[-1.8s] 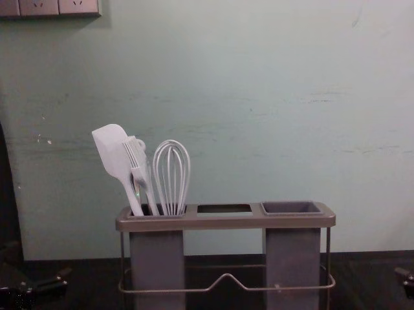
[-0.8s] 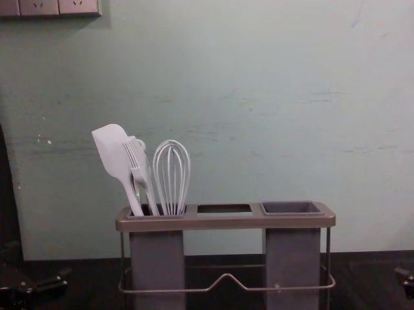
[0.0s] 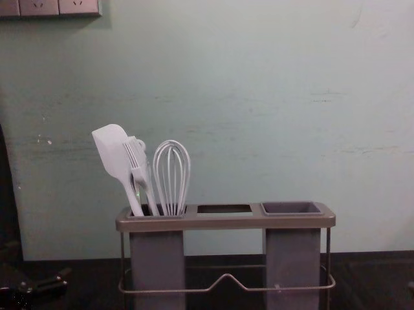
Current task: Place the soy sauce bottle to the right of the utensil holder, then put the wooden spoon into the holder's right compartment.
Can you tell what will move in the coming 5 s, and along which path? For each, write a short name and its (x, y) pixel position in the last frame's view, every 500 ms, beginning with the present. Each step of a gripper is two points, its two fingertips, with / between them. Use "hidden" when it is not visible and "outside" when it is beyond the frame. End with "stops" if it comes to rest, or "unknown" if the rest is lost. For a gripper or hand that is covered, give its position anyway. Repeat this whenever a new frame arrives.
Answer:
soy sauce bottle with red cap: hidden hidden hidden hidden hidden hidden hidden hidden hidden (412, 291) (404, 262)
right gripper: (403, 280)/(413, 257) outside outside (406, 255)/(413, 242) (405, 256)/(413, 243) (404, 257)/(413, 245) (403, 257)/(413, 245) outside outside (408, 209)/(413, 207) (388, 199)/(407, 195)

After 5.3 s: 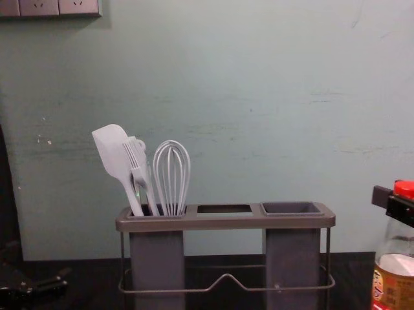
soy sauce bottle with red cap: (398, 257) (387, 257) (371, 256) (356, 257) (353, 261) (347, 262) stops
right gripper: (376, 195)/(399, 190) (369, 195)/(392, 192) (353, 194)/(376, 192) (338, 196)/(362, 194) (336, 198)/(362, 195) (337, 183)/(376, 178) (340, 171)/(391, 158) (319, 258)/(370, 228) outside outside outside

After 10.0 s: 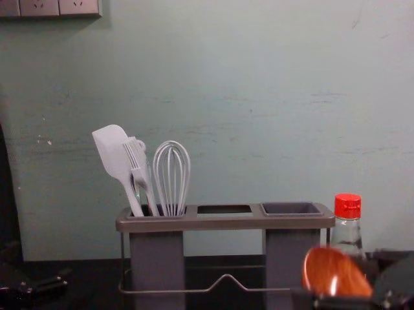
wooden spoon: (339, 289) (380, 196) (403, 130) (404, 132) (391, 126) (359, 115) (314, 91) (285, 83) (275, 102) (277, 142) (285, 171)
right gripper: (298, 300)/(359, 265) (325, 174)/(387, 145) (362, 123)/(413, 93) (364, 126)/(413, 96) (348, 104)/(401, 78) (307, 55)/(368, 39) (268, 35)/(321, 19) (242, 34)/(290, 15) (236, 59)/(282, 39) (239, 100)/(283, 79) (247, 129)/(290, 107)

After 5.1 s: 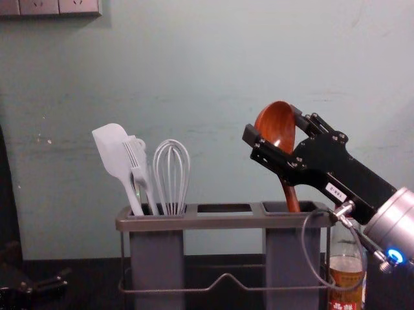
wooden spoon: (287, 176) (282, 188) (278, 200) (274, 212) stops
right gripper: (248, 134)/(292, 112) (268, 111)/(316, 92) (289, 88)/(340, 71) (309, 66)/(364, 51) (400, 85)/(413, 74) outside outside (399, 236)/(413, 220) stops

